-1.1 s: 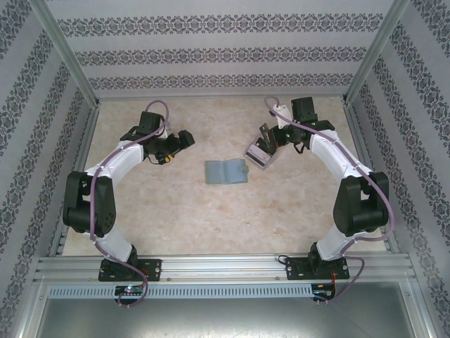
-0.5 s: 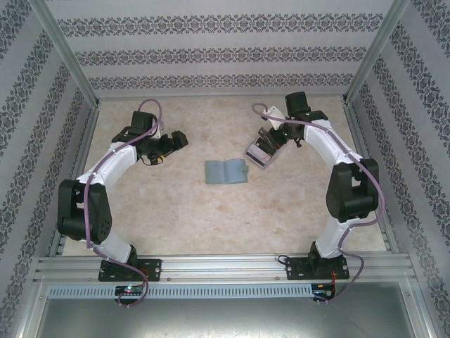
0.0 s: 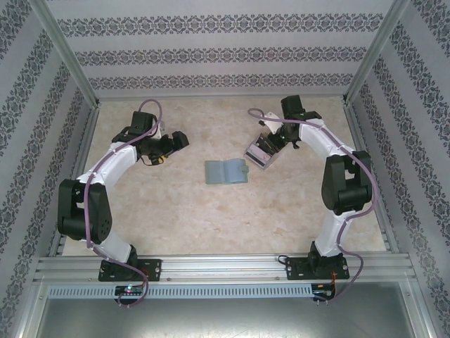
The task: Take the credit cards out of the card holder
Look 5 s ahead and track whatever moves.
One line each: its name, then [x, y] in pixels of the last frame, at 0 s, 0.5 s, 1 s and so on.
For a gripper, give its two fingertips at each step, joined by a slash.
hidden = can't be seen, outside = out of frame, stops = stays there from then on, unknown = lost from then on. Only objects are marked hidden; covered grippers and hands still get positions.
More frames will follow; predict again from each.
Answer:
robot's left gripper: [169, 154]/[187, 143] [170, 156]/[188, 146] [163, 157]/[182, 146] [179, 165]/[192, 158] [206, 173]/[212, 171] [212, 175]/[216, 173] [213, 176]/[217, 174] [215, 175]/[217, 174] [210, 173]/[214, 172] [166, 148]/[188, 141] [116, 165]/[141, 156]
robot's right gripper: [269, 141]/[269, 141] [265, 139]/[270, 135] [251, 140]/[265, 137] [229, 170]/[240, 172] [232, 172]/[244, 173] [233, 171]/[245, 173] [237, 172]/[246, 172] [232, 174]/[237, 174] [223, 171]/[231, 172] [249, 137]/[273, 140] [306, 146]/[333, 154]

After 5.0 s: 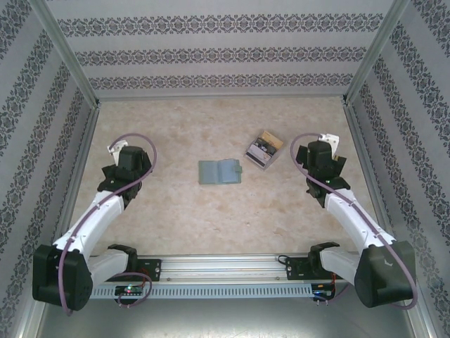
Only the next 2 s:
robot's left gripper: [115, 166]/[141, 157] [119, 168]/[144, 164] [130, 160]/[154, 159] [134, 159]/[158, 159] [134, 156]/[157, 156]
robot's right gripper: [307, 146]/[333, 154] [300, 155]/[325, 159] [292, 152]/[317, 153] [294, 152]/[319, 154] [296, 151]/[321, 154]

